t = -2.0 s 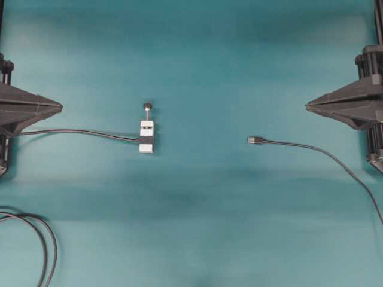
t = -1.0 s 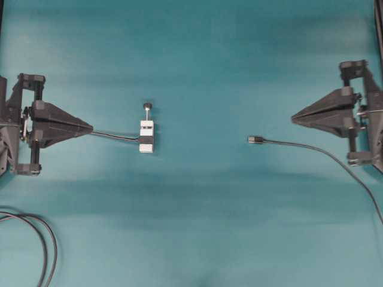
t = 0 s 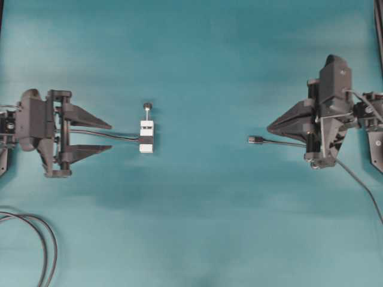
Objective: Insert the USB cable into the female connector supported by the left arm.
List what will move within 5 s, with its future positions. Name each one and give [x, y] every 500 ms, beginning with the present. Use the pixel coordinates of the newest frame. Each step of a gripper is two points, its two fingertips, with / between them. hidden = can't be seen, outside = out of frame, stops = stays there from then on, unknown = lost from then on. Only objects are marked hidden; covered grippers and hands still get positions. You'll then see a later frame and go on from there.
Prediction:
black USB cable plug: [256, 140] [256, 140] [256, 140] [256, 140] [256, 140] [256, 140] [256, 140] [256, 139] [255, 140] [249, 142] [242, 144]
robot's left gripper: [112, 123]/[111, 151] [117, 120]/[118, 147] [123, 119]/[124, 148] [126, 119]/[127, 148] [127, 119]/[128, 148] [126, 119]/[127, 149] [128, 119]/[129, 148] [128, 120]/[129, 149] [128, 120]/[129, 149] [130, 119]/[132, 149] [136, 119]/[137, 148]
robot's right gripper: [270, 127]/[270, 124] [266, 140]/[268, 123] [266, 145]/[268, 127] [262, 148]/[264, 125] [258, 147]/[261, 125] [264, 150]/[266, 129] [266, 150]/[268, 129] [262, 151]/[264, 131] [261, 149]/[262, 139] [263, 153]/[263, 143] [248, 153]/[248, 142]

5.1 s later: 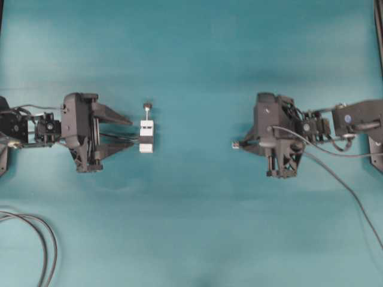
black USB cable plug: [240, 145] [220, 134] [203, 131] [193, 130] hidden hidden hidden hidden hidden hidden hidden
robot's left gripper: [136, 119]/[137, 149] [133, 118]/[134, 148] [135, 119]/[137, 148] [139, 118]/[141, 147] [142, 118]/[143, 147] [144, 120]/[146, 149] stops
robot's right gripper: [244, 150]/[244, 139] [223, 138]/[223, 127] [203, 136]/[204, 125] [186, 140]/[186, 129] [173, 144]/[173, 133] [166, 144]/[166, 133] [163, 144]/[164, 133] [161, 144]/[161, 133] [159, 144]/[159, 133] stops

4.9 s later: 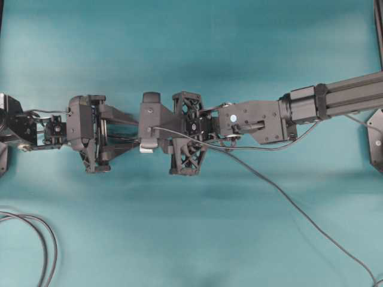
white clamp with female USB connector: [147, 135] [147, 135] [147, 135] [147, 135] [148, 135] [149, 136] [152, 139] stops
robot's left gripper: [145, 120]/[146, 149] [146, 120]/[147, 149] [147, 123]/[147, 153] [148, 125]/[148, 154] [149, 125]/[149, 154] [149, 125]/[150, 154] [153, 127]/[152, 157] [137, 128]/[137, 158] [114, 111]/[115, 143] [84, 101]/[85, 136] [55, 93]/[54, 131]
robot's right gripper: [156, 144]/[157, 133] [154, 144]/[154, 133] [150, 144]/[150, 133] [149, 144]/[149, 133] [149, 145]/[148, 134] [149, 144]/[149, 133] [154, 157]/[153, 128] [173, 148]/[172, 118] [205, 139]/[207, 107] [235, 131]/[236, 98] [272, 137]/[271, 103]

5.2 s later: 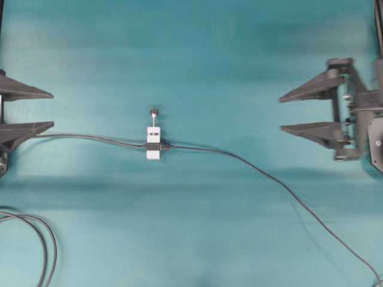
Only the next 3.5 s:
robot's left gripper: [47, 90]/[46, 129] [42, 89]/[41, 128] [56, 101]/[55, 138] [57, 102]/[56, 139] [58, 107]/[58, 143] stops
robot's right gripper: [286, 131]/[285, 94] [357, 124]/[353, 83] [328, 144]/[325, 108] [327, 149]/[324, 114] stops

